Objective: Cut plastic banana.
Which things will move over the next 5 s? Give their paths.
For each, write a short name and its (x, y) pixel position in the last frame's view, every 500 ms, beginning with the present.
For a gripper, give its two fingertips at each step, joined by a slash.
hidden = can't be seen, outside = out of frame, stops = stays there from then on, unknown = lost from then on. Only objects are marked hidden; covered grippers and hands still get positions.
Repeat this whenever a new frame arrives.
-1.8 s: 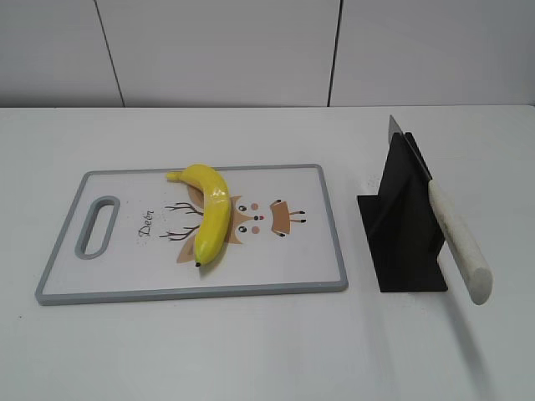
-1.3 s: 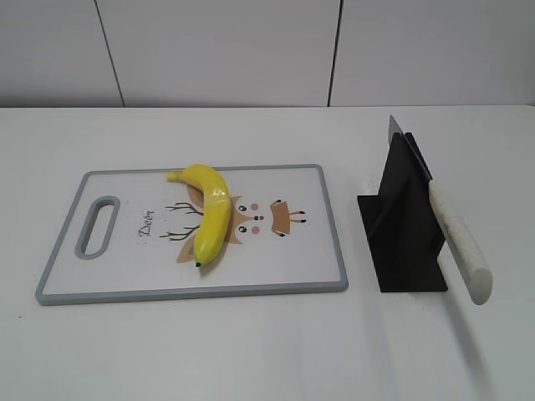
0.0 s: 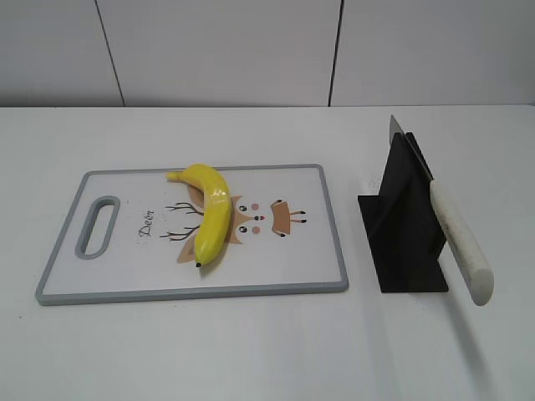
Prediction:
cleaver knife with white handle: (439, 206) (439, 206) (442, 201) (448, 193) (454, 185) (449, 161) (435, 122) (420, 83) (345, 67) (294, 87) (259, 104)
robot's left gripper: outside outside outside outside outside outside outside outside outside (32, 12)/(44, 66) (141, 82)/(137, 124)
robot's right gripper: outside (470, 216)/outside (431, 246)/(488, 235) (439, 261)/(470, 255) (446, 250)/(465, 248) (497, 178)/(519, 178) (520, 133)/outside (452, 129)/(466, 120) (386, 98)/(394, 90) (355, 120)/(353, 109) (320, 141)/(317, 131)

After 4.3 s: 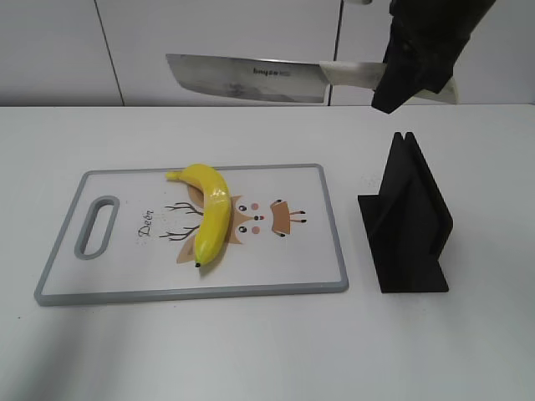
cleaver knife with white handle: (306, 80) (272, 98) (245, 114) (242, 124) (249, 170) (252, 179) (248, 132) (248, 106) (249, 83) (262, 66) (299, 58)
robot's left gripper: outside (118, 53)/(117, 99) (152, 94)/(150, 127) (157, 120)/(157, 120) (181, 187)/(181, 187) (187, 193)/(186, 193) (173, 140)/(173, 141) (153, 91)/(153, 91) (154, 69)/(154, 96) outside/(122, 41) outside
robot's right gripper: (375, 109)/(375, 98) (332, 145)/(329, 135) (304, 131)/(302, 122) (309, 134)/(307, 125) (311, 182)/(309, 174) (313, 197)/(312, 189) (312, 141)/(311, 133) (319, 88)/(318, 77) (318, 87)/(317, 77) (325, 83)/(324, 73) (327, 78)/(335, 73)

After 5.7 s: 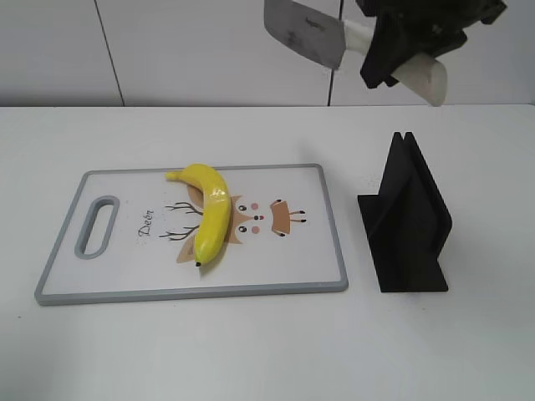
cleaver knife with white handle: (353, 48) (428, 91) (453, 130) (448, 144) (441, 168) (440, 179) (439, 190) (436, 200) stops
robot's right gripper: (373, 82)/(387, 81) (433, 130)/(450, 130) (454, 167)/(472, 168) (447, 178)/(465, 178) (442, 197)/(459, 198) (439, 213)/(456, 214) (439, 217)/(459, 218) (411, 220)/(471, 223) (464, 135)/(529, 134) outside outside

